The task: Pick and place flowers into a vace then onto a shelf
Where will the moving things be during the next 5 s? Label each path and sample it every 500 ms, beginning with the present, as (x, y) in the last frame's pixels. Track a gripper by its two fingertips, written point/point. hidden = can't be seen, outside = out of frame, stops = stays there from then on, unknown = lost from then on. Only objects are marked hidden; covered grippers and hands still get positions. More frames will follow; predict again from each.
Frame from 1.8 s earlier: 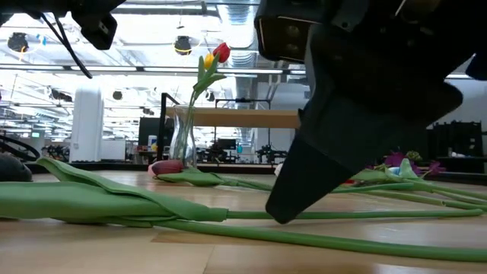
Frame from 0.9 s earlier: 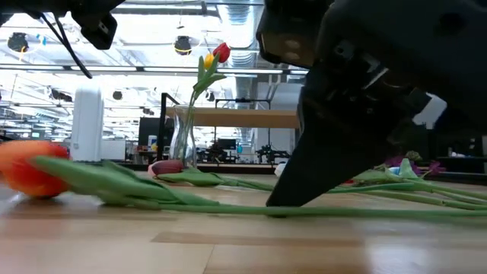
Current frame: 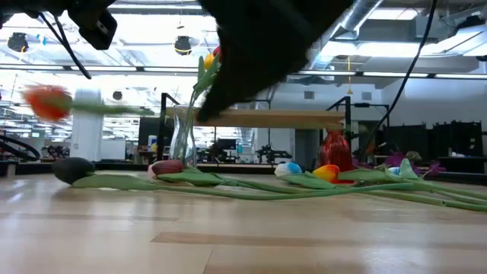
orange tulip: (152, 112) hidden hidden (180, 7) (180, 10) hidden hidden hidden (171, 40) (174, 48) (176, 53)
robot's left gripper: outside outside outside outside outside outside outside outside (169, 19)/(169, 19) (177, 46)/(177, 46) (179, 52)/(179, 51)
robot's right gripper: (203, 114)/(203, 114) outside outside outside outside outside outside (205, 8)/(217, 12) outside/(220, 3) outside outside

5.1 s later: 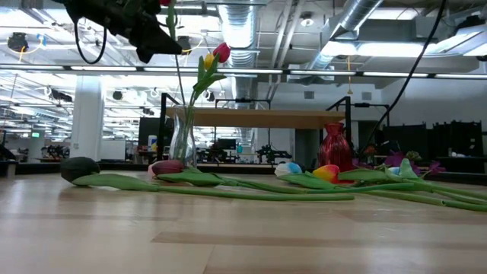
orange tulip: (176, 53) (185, 67) (194, 81) (199, 90) stops
pink tulip: (221, 180) (221, 180) (221, 180) (221, 180) (221, 180) (221, 180) (221, 180) (220, 174) (210, 141) (201, 108) (196, 88)
dark red tulip: (255, 183) (255, 183) (255, 183) (255, 183) (255, 183) (255, 183) (255, 183) (254, 180) (247, 165) (241, 150) (239, 143)
robot's left gripper: (180, 51)/(180, 50) (178, 57)/(178, 51) (159, 31)/(162, 25) outside (129, 5)/outside outside outside outside outside outside outside
robot's right gripper: outside outside (206, 6)/(222, 20) (158, 94)/(182, 97) (183, 136)/(206, 136) (195, 168)/(218, 165) (200, 173)/(221, 170) (207, 193)/(219, 192) (205, 183)/(206, 183) (169, 120)/(169, 120) (174, 86)/(174, 86)

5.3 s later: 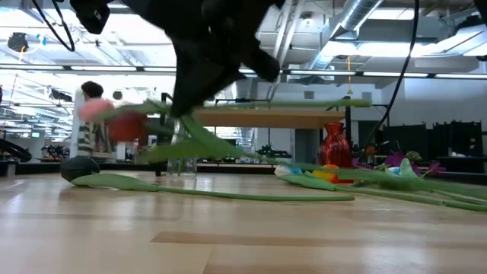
black tulip: (175, 186) (175, 186) (175, 186) (175, 186) (174, 187) (168, 187) (164, 187) stops
pink tulip: (202, 107) (199, 114) (217, 182) (224, 180) (224, 183) (233, 186) (240, 187) (240, 187) (239, 187) (237, 179) (233, 69)
dark red tulip: (247, 155) (241, 164) (232, 186) (232, 186) (231, 186) (226, 186) stops
robot's right gripper: (180, 113)/(180, 113) (177, 121)/(178, 121) (173, 123)/(180, 124) (175, 126)/(179, 127) (156, 189)/(166, 188) (167, 197)/(168, 197) (171, 122)/(171, 122) (175, 136)/(185, 136) (186, 194)/(207, 191) (196, 190)/(197, 190) (181, 19)/(181, 19)

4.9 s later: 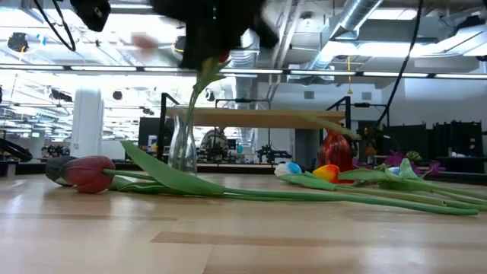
pink tulip: (232, 84) (237, 10) (215, 16) (203, 18) (203, 19) (202, 20) (190, 18) (169, 30) (163, 39) (167, 39) (170, 42)
robot's right gripper: (185, 66)/(185, 66) outside outside outside outside outside outside outside outside/(149, 9) (102, 14)/(135, 38) outside/(122, 17)

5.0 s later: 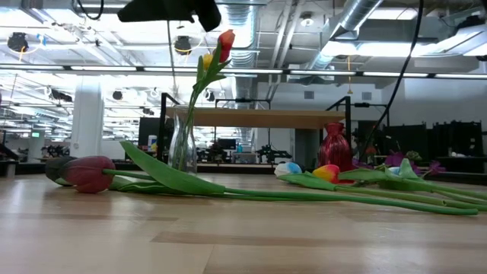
pink tulip: (170, 42) (174, 46) (178, 50) (184, 59) (198, 85) stops
robot's left gripper: outside outside (184, 10)/(184, 10) (189, 23)/(188, 20) (185, 34)/(182, 24) (170, 32)/(170, 23) outside outside outside outside outside
robot's right gripper: outside/(122, 17) outside/(120, 8) outside/(120, 9) outside/(120, 9) outside/(120, 8) (106, 10)/(142, 34) (141, 54)/(171, 71) (148, 96)/(179, 106) (104, 114)/(135, 126) (104, 110)/(135, 122) (76, 149)/(112, 158)

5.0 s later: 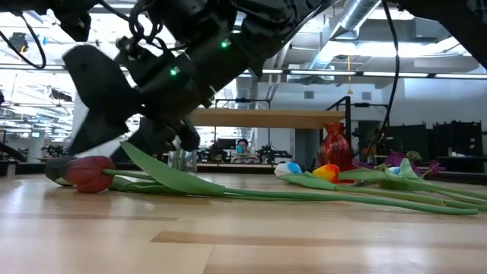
black tulip: (164, 187) (164, 187) (164, 186) (134, 116) (110, 61) hidden hidden hidden (186, 4) (189, 6) (190, 7)
robot's left gripper: outside outside outside (103, 1)/outside outside outside outside outside outside outside outside
robot's right gripper: (76, 149)/(112, 158) (81, 178)/(112, 183) (95, 181)/(97, 181) (57, 118)/(58, 119) (37, 23)/(37, 24) outside outside outside outside outside outside

